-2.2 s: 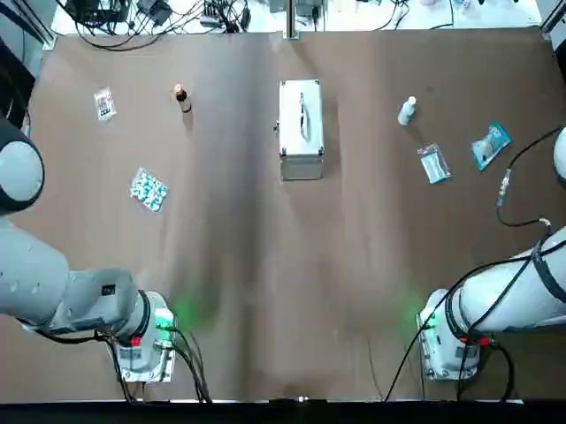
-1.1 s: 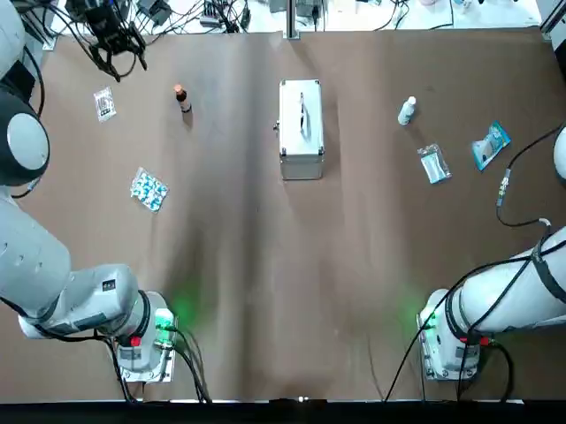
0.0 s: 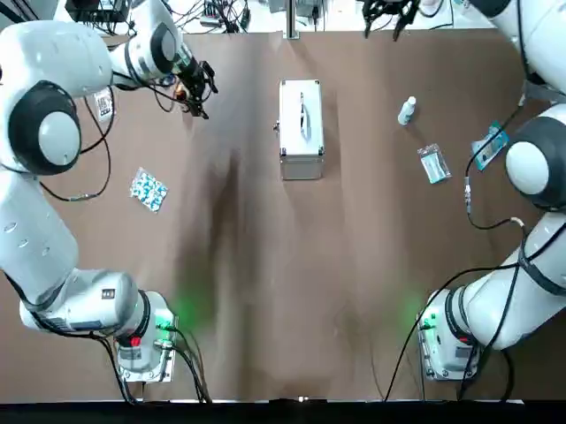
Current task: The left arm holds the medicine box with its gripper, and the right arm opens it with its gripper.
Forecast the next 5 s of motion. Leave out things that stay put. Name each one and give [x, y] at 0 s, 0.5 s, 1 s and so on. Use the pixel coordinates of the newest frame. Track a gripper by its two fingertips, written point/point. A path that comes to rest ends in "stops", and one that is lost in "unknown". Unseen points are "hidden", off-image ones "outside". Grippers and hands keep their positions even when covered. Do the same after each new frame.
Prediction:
left gripper: [207, 118]/[217, 92] [233, 125]/[237, 99] [249, 127]/[252, 103] [264, 129]/[266, 106] [276, 134]/[277, 112] [276, 142]/[279, 126] [275, 140]/[278, 130] stops
right gripper: [366, 37]/[394, 41] [311, 72]/[339, 76] [301, 87]/[327, 91] [295, 101]/[318, 104] [291, 111]/[311, 114] [292, 111]/[309, 114] [293, 111]/[308, 114] [294, 112]/[307, 114] [295, 113]/[305, 114] stops

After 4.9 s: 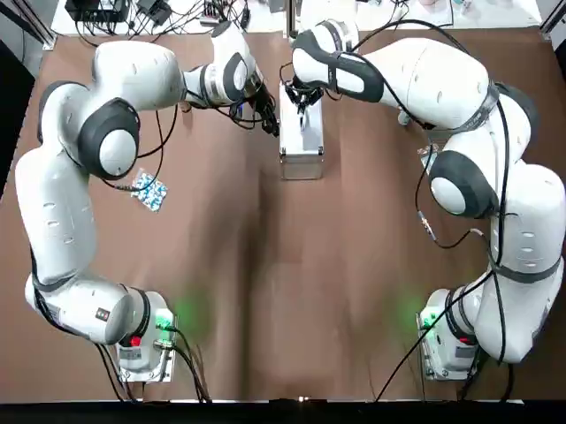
silver medicine box: [301, 129] [301, 129] [303, 127] [304, 125] [305, 123] [308, 122] [310, 121] stops
left gripper: [277, 136]/[279, 132] [277, 136]/[279, 132] [277, 136]/[279, 132] [278, 136]/[279, 132] [278, 136]/[279, 132] [278, 135]/[279, 132] [278, 135]/[279, 132] [278, 135]/[279, 132] [277, 135]/[279, 130] [276, 132]/[279, 123] [273, 125]/[275, 109]
right gripper: [299, 113]/[302, 114] [300, 112]/[304, 113] [305, 110]/[308, 111] [311, 107]/[314, 108] [320, 105]/[324, 106] [331, 105]/[335, 105] [341, 104]/[346, 106] [340, 106]/[353, 112] [338, 101]/[361, 111] [342, 104]/[363, 115] [350, 106]/[369, 118]

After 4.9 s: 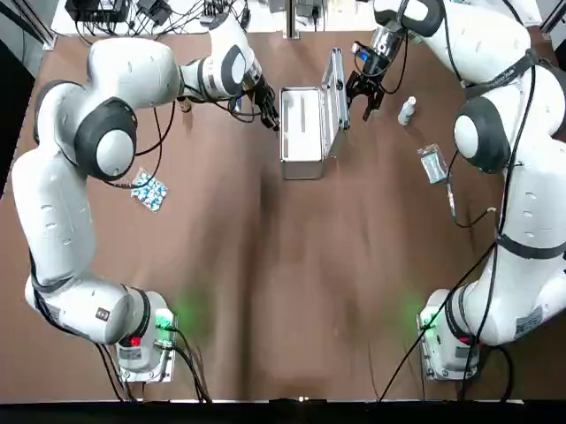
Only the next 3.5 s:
left gripper: [277, 132]/[279, 119] [260, 106]/[262, 83] [216, 87]/[223, 63] [164, 61]/[179, 37] [137, 47]/[157, 24] outside outside outside
right gripper: [347, 109]/[365, 121] [362, 95]/[380, 109] [407, 46]/[426, 57] [456, 16]/[484, 20] [477, 9]/[509, 10] [480, 10]/[515, 12] [478, 11]/[512, 12] [475, 12]/[509, 12]

